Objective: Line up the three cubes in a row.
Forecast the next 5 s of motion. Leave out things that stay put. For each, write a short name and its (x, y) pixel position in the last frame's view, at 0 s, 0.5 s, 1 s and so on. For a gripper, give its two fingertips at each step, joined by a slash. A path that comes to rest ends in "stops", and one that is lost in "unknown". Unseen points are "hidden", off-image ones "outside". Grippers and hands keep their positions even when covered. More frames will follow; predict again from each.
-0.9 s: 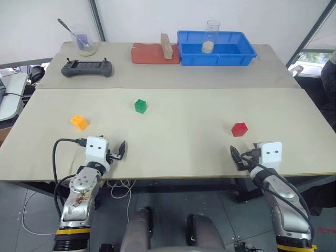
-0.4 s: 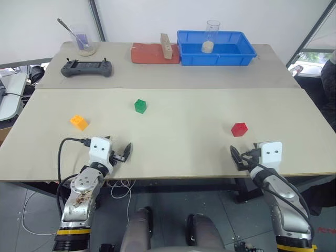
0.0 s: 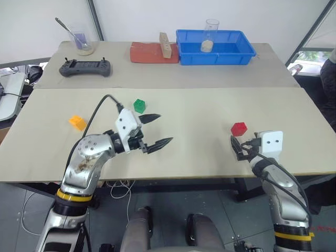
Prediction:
red cube: (239, 129) (237, 129) (221, 129) (199, 139) (186, 151) stops
green cube: (139, 106) hidden (133, 107) (136, 106) (137, 106) (137, 106) (140, 106) (145, 108) (154, 125) (163, 143) (167, 150)
left gripper: (161, 115)/(173, 138) (182, 110)/(190, 137) (172, 118)/(179, 144) (160, 134)/(166, 161) (152, 142)/(159, 169) (147, 139)/(156, 163) (130, 124)/(147, 136) (128, 109)/(146, 111) (144, 123)/(155, 129) (160, 137)/(164, 147) (165, 144)/(167, 155)
right gripper: (232, 135)/(255, 132) (227, 128)/(247, 127) (214, 131)/(227, 126) (196, 143)/(201, 133) (185, 156)/(186, 144) (186, 158)/(186, 140) (193, 140)/(201, 119) (185, 126)/(199, 105) (190, 133)/(202, 112) (194, 141)/(205, 118) (196, 148)/(205, 124)

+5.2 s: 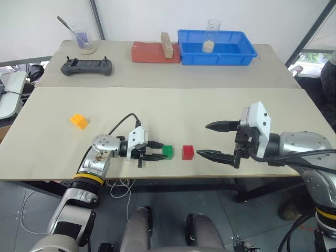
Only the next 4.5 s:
yellow cube: (79, 121) (76, 123) (81, 120) (80, 120) (87, 119) (105, 121) (126, 133) (146, 145) stops
left gripper: (166, 145)/(167, 156) (159, 136)/(163, 156) (58, 122)/(85, 124) (66, 120)/(87, 122) (79, 117)/(93, 121) (99, 119)/(111, 124) (122, 129)/(130, 138) (145, 140)/(149, 151) (145, 139)/(147, 156) (131, 129)/(135, 151)
right gripper: (196, 151)/(205, 127) (191, 149)/(200, 124) (173, 146)/(180, 121) (173, 142)/(180, 117) (174, 139)/(182, 114) (176, 141)/(185, 115) (182, 149)/(190, 122) (188, 156)/(196, 129) (187, 152)/(194, 123) (197, 149)/(205, 124)

